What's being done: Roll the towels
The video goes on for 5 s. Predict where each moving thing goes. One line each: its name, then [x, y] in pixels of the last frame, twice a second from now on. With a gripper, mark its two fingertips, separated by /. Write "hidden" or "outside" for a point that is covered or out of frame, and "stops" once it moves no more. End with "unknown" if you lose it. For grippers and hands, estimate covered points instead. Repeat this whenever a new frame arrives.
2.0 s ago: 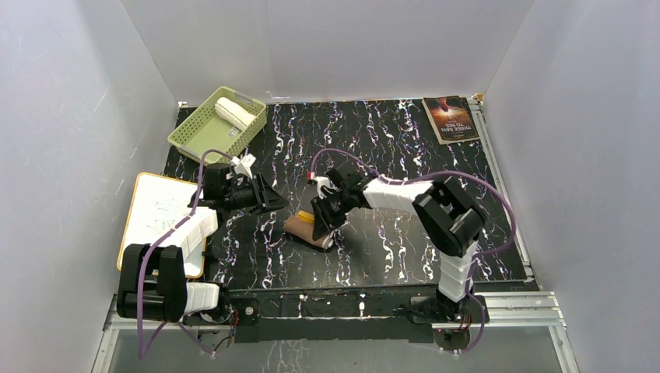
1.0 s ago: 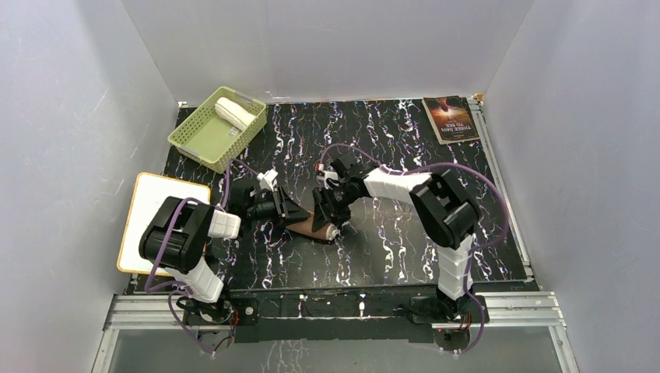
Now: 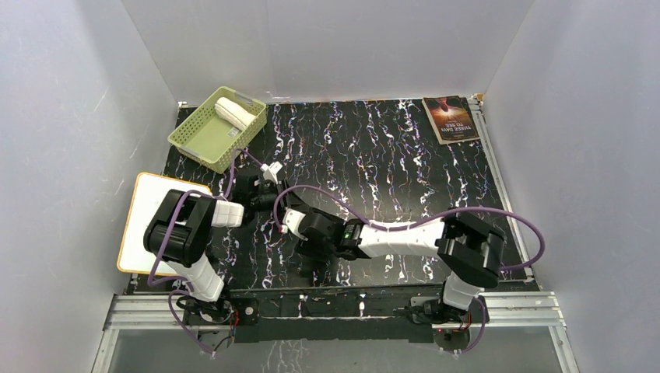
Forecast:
brown towel: hidden hidden [319, 213] hidden hidden [307, 222] [307, 222] [307, 221] [307, 221] [308, 219] [310, 215]
robot's left gripper: [307, 211]/[311, 208] [308, 208]/[312, 206] [308, 208]/[312, 206] [308, 208]/[313, 206] [307, 208]/[312, 205] [284, 193]/[295, 184] [288, 230]/[298, 211] [301, 221]/[305, 204] [304, 218]/[309, 200] [310, 219]/[315, 203] [312, 214]/[315, 208]
robot's right gripper: [319, 246]/[327, 224] [321, 237]/[328, 216] [314, 233]/[326, 203] [312, 235]/[319, 207] [319, 233]/[324, 215] [320, 224]/[325, 214] [321, 223]/[327, 214] [321, 223]/[327, 214] [322, 223]/[328, 214] [325, 227]/[330, 216] [324, 230]/[332, 214]

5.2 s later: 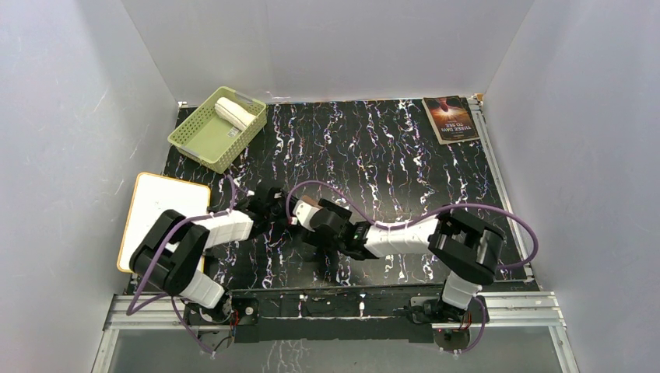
brown towel: [311, 212] [299, 186] [223, 125] [223, 120] [228, 119] [230, 123] [227, 126] stops
robot's left gripper: [309, 211]/[311, 206] [289, 180]/[293, 176] [217, 120]/[220, 116] [210, 107]/[212, 103] [221, 118]/[223, 114] [227, 125]/[231, 118] [219, 136]/[232, 118] [210, 146]/[227, 126] [196, 124]/[216, 103] [205, 122]/[206, 120] [211, 145]/[212, 144]
robot's right gripper: [323, 232]/[334, 211] [329, 196]/[357, 173] [317, 222]/[337, 195] [314, 243]/[328, 215] [314, 249]/[327, 221] [315, 250]/[327, 222] stops

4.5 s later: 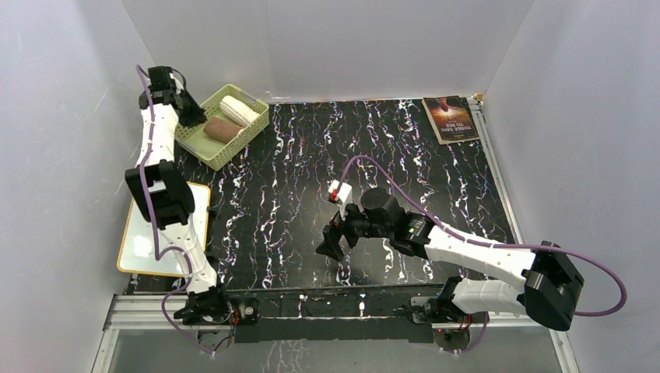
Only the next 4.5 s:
brown towel: [221, 130] [223, 129] [227, 125] stops
robot's left gripper: [204, 121]/[206, 119] [211, 145]/[212, 144] [219, 139]/[219, 138] [224, 127]/[225, 126] [202, 137]/[225, 125] [193, 109]/[222, 99] [220, 162]/[247, 157] [225, 169]/[251, 166] stops
robot's right gripper: [316, 249]/[330, 223] [317, 250]/[332, 225] [316, 252]/[331, 227] [314, 252]/[329, 227] [313, 249]/[329, 224] [306, 217]/[329, 199] [331, 181]/[358, 174] [345, 170]/[375, 166] stops

